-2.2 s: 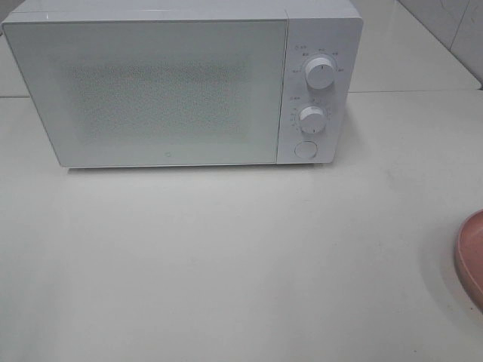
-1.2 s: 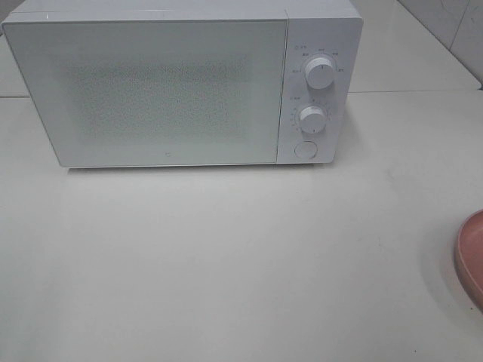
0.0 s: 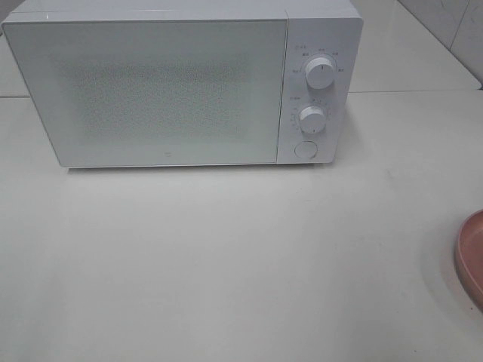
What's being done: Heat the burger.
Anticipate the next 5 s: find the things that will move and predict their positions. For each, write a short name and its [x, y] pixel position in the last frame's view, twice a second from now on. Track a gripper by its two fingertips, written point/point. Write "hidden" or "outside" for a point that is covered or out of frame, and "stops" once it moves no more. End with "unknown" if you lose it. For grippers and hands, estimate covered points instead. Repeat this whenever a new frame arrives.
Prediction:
black robot gripper: outside outside [445, 87]/[451, 87] [421, 98]/[429, 98] [389, 118]/[397, 119] [358, 138]/[366, 139] [337, 148]/[345, 149] [324, 141]/[332, 142] [325, 137]/[332, 139] [341, 146]/[345, 151] [340, 159]/[341, 165]

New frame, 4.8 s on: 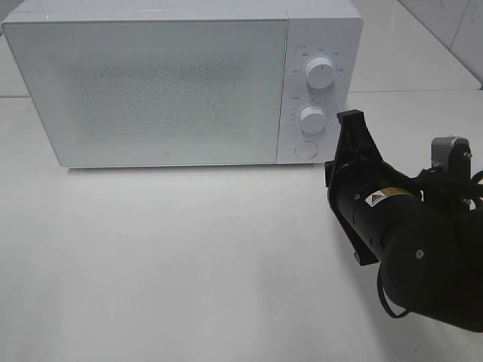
white microwave door: [154, 93] [154, 93] [154, 93] [154, 93] [154, 93] [154, 93] [154, 93] [154, 93] [154, 93] [154, 93] [135, 130]
black robot gripper: [343, 160]/[344, 166] [336, 158]/[336, 164] [328, 156]/[328, 161] [320, 153]/[320, 158] [314, 150]/[314, 155] [310, 148]/[310, 153] [308, 148]/[308, 153] stops

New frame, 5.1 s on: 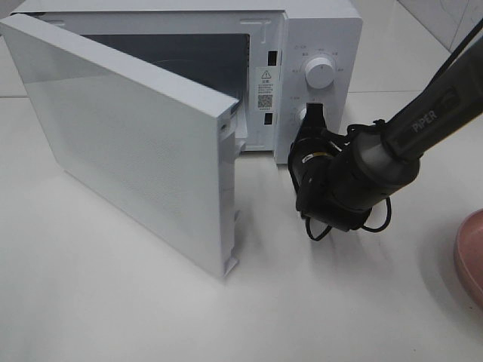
white microwave door: [130, 139] [72, 177] [45, 189] stops
black robot gripper: [304, 148]/[304, 153] [305, 147]/[305, 152] [308, 146]/[308, 152] [304, 152]/[305, 157] [304, 166]/[307, 170] [332, 195]/[338, 197] [360, 224]/[368, 224] [385, 249]/[404, 246] [415, 256]/[443, 249] [460, 244]/[476, 240] [459, 254]/[481, 246]

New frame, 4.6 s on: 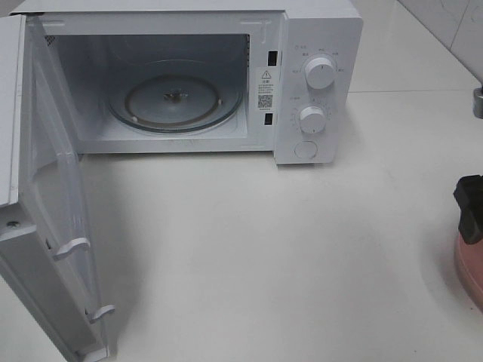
pink plate: [481, 262] [481, 262] [481, 262] [481, 262] [481, 259] [481, 255] hidden hidden hidden hidden [481, 232]
black robot gripper: [469, 241]/[481, 238] [456, 257]/[481, 248] [442, 273]/[481, 259] [435, 284]/[478, 269] [455, 284]/[475, 273] [475, 284]/[481, 274] [481, 281]/[481, 271] [481, 282]/[481, 271] [481, 283]/[481, 271] [481, 280]/[481, 264] [481, 271]/[481, 253]

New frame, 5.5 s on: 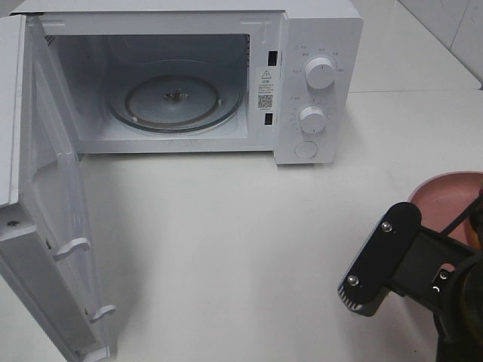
pink plate: [481, 238] [478, 245] [434, 226] [381, 215] [338, 213] [294, 206] [276, 200] [264, 202] [263, 203] [259, 198] [238, 201]
burger: [481, 219] [481, 220] [444, 192] [384, 172] [332, 165] [284, 158] [260, 156] [245, 160] [244, 163] [241, 158] [222, 160]
black robot gripper: [481, 264]/[481, 241] [481, 264]/[481, 241] [463, 237]/[464, 215] [416, 217]/[418, 195] [374, 208]/[375, 186] [332, 196]/[331, 173] [317, 183]/[315, 161] [313, 179]/[310, 158] [317, 176]/[313, 155] [314, 173]/[310, 153] [293, 176]/[290, 154]

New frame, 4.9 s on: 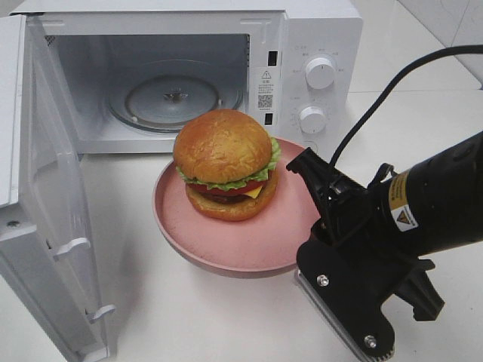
pink plate: [244, 205] [216, 185] [198, 163] [181, 142] [177, 130] [172, 117] [167, 106] [172, 103] [171, 103] stops
burger: [226, 164] [208, 144] [192, 126] [176, 108] [175, 96] [171, 83] [166, 71] stops
black robot gripper: [300, 181]/[297, 159] [266, 154]/[262, 135] [239, 134]/[235, 117] [212, 115]/[208, 98] [204, 101]/[201, 85] [195, 88]/[192, 73] [186, 79]/[184, 65] [188, 78]/[185, 64] [187, 82]/[184, 64] [188, 92]/[185, 61] [193, 98]/[189, 64]

